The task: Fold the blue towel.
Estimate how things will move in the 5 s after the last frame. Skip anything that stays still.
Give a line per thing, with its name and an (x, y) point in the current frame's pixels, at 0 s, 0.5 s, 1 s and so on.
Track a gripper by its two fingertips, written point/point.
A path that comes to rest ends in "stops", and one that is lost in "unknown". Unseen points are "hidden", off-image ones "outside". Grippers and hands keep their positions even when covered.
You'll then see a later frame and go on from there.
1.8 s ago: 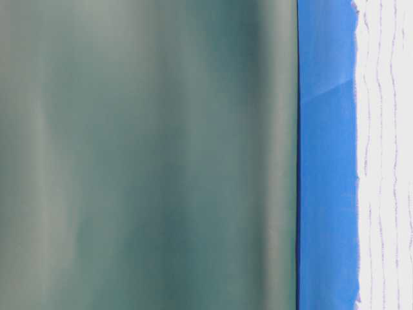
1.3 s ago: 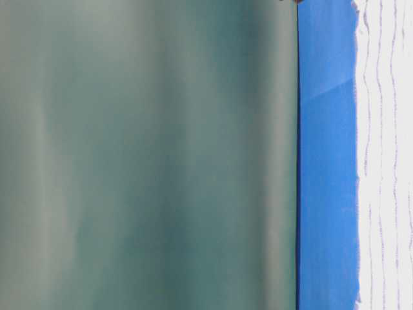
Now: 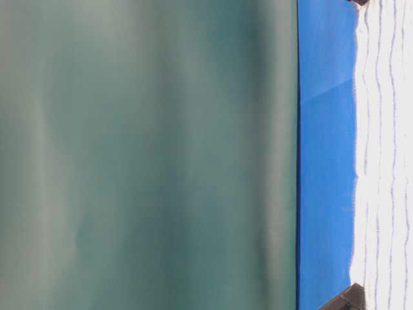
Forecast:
white towel with blue stripes: (385, 156) (376, 156) (368, 155) (362, 155) (364, 163) (404, 195) (411, 90) stops
robot's left gripper: (351, 298)/(360, 294) (357, 298)/(366, 296) (317, 306)/(320, 305) (302, 309)/(304, 309) outside outside outside outside outside outside outside
robot's right gripper: (355, 4)/outside (345, 8)/(345, 8) (300, 15)/(299, 15) (294, 10)/(294, 10) outside outside outside outside outside outside outside

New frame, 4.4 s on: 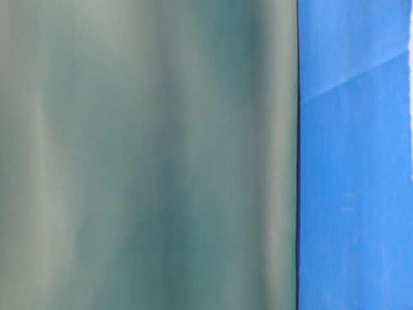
white towel with blue stripes: (411, 90) (410, 88) (390, 105) (343, 149) (338, 146) (321, 106) (308, 49) (324, 56) (362, 89) (365, 126) (368, 144)
robot's left gripper: outside outside outside outside (260, 303)/(259, 306) (246, 128)/(244, 125) outside outside (330, 48)/(329, 43) (372, 153)/(372, 147) outside
robot's right gripper: outside outside outside outside (246, 9)/(246, 9) (212, 80)/(212, 79) (203, 107)/(203, 106) (214, 105)/(213, 104) (250, 138)/(250, 137) (276, 170)/(276, 169) (285, 191)/(274, 167)

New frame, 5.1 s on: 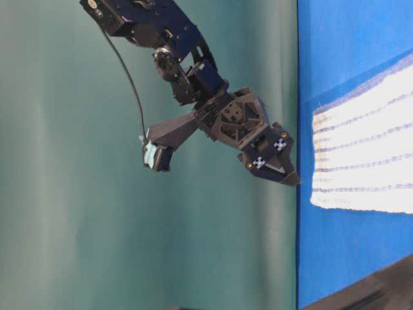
white towel with blue stripes: (369, 146) (369, 146) (369, 146) (369, 146) (369, 146) (369, 146) (366, 146) (361, 145) (350, 143) (339, 141) (353, 130)
robot's left gripper: outside (305, 279)/(287, 268) (238, 224)/(233, 209) (229, 223)/(232, 202) (265, 209)/(275, 182) (297, 210)/(310, 183) (309, 195)/(311, 192) (287, 186)/(289, 183) (267, 185)/(269, 182) (253, 182)/(255, 181) (293, 190)/(295, 190)
robot's right gripper: (287, 193)/(273, 162) (256, 147)/(243, 120) (237, 101)/(226, 79) (243, 113)/(229, 89) (304, 131)/(284, 103) (321, 139)/(299, 111) (318, 130)/(317, 129) (294, 126)/(293, 125) (279, 122)/(279, 121) (274, 107)/(273, 106) (303, 77)/(302, 77)

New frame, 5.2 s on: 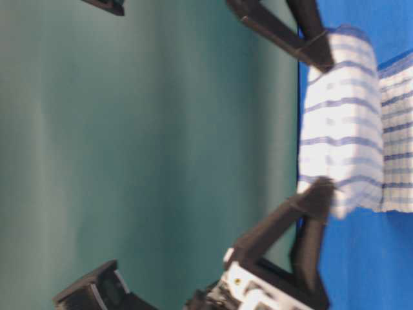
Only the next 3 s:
white towel with blue stripes: (358, 126) (386, 123) (388, 131) stops
robot's left gripper: (316, 191)/(319, 191) (365, 193)/(370, 194) outside (334, 228)/(378, 259) (262, 303)/outside outside outside
robot's right gripper: (326, 67)/(325, 66) (380, 56)/(379, 55) outside/(399, 46) (310, 35)/(295, 34) outside outside outside

